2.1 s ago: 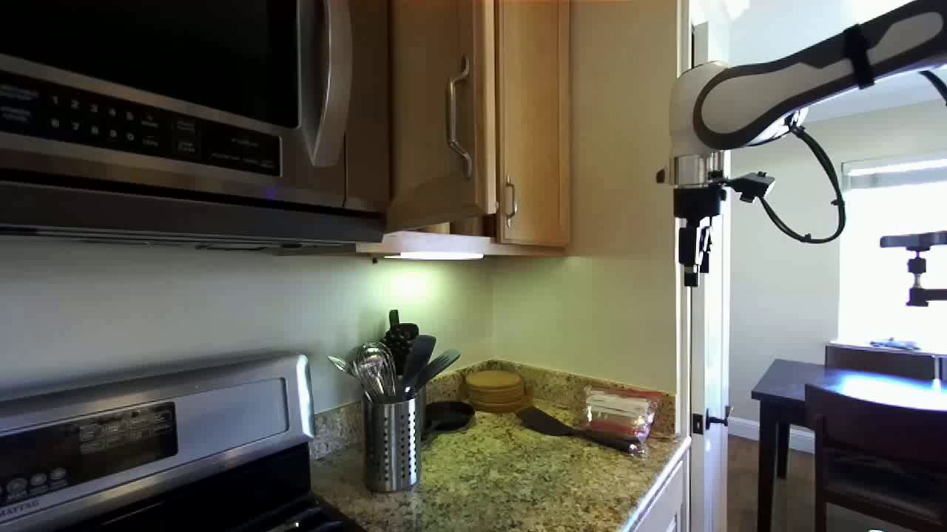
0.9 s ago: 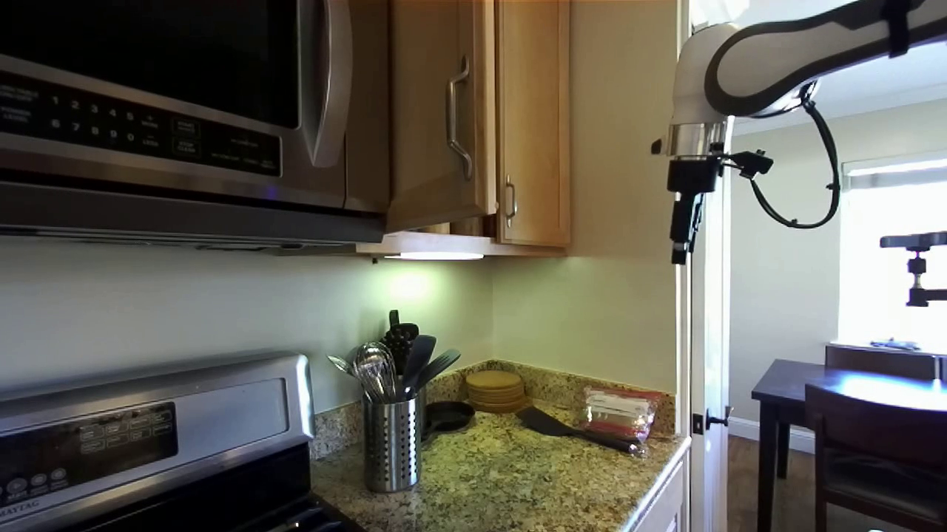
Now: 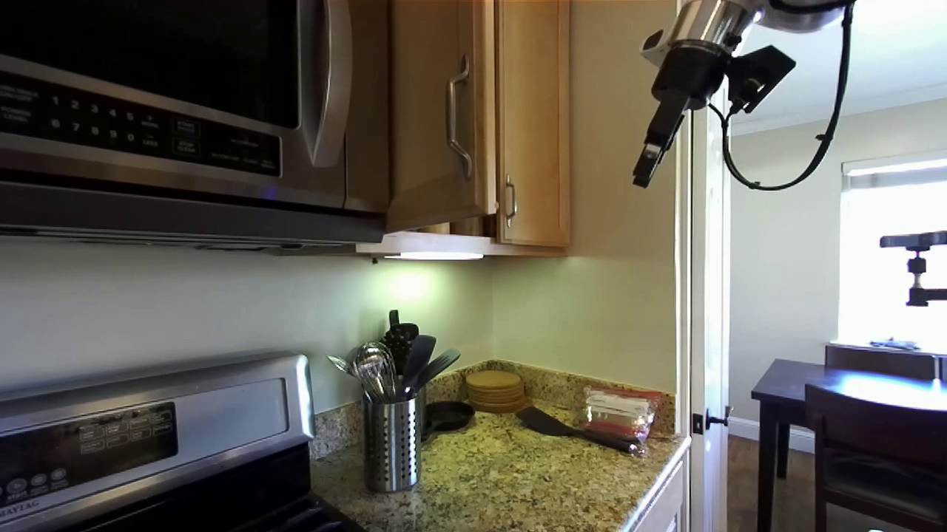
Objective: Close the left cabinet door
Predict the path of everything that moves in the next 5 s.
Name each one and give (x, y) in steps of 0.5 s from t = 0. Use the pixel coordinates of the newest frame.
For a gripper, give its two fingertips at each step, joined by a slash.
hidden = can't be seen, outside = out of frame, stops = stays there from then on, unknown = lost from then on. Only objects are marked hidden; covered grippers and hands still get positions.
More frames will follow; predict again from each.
wooden cabinet door: (442, 109) (442, 109) (442, 109) (442, 109) (442, 109) (442, 109) (442, 109) (442, 109) (444, 110) (456, 111) (476, 112)
gripper: (639, 185)/(640, 177) (625, 169)/(632, 156) (625, 169)/(632, 157) (607, 136)/(620, 117) (562, 106)/(564, 77) (519, 110)/(511, 79) (503, 99)/(490, 69) (501, 125)/(481, 112) (501, 137)/(478, 126) (513, 143)/(489, 139) (557, 152)/(536, 155)

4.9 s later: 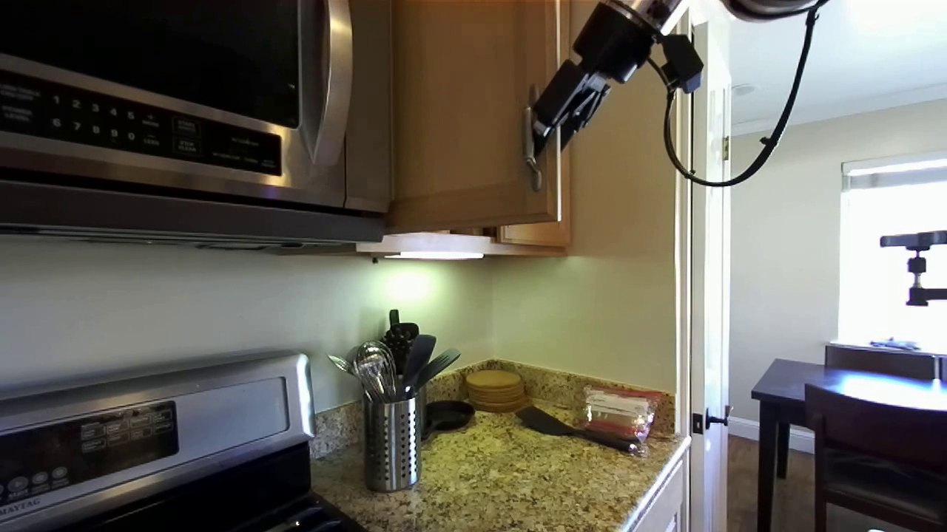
gripper: (551, 150)/(529, 153) (575, 166)/(575, 160) (628, 155)/(646, 142) (628, 141)/(662, 124) (577, 103)/(590, 88) (573, 106)/(569, 102) (581, 115)/(572, 117) (551, 134)/(536, 139) (550, 150)/(531, 164) (549, 166)/(529, 179) (578, 164)/(564, 169)

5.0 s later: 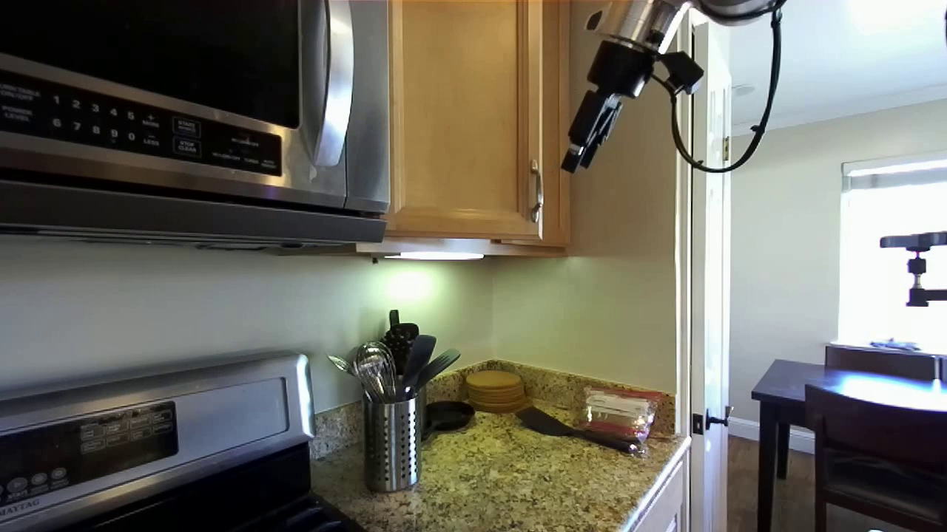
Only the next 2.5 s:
gripper: (578, 164)/(564, 169) (622, 206)/(615, 215) (636, 245)/(630, 258) (643, 276)/(637, 288) (639, 295)/(631, 305) (639, 295)/(631, 305)

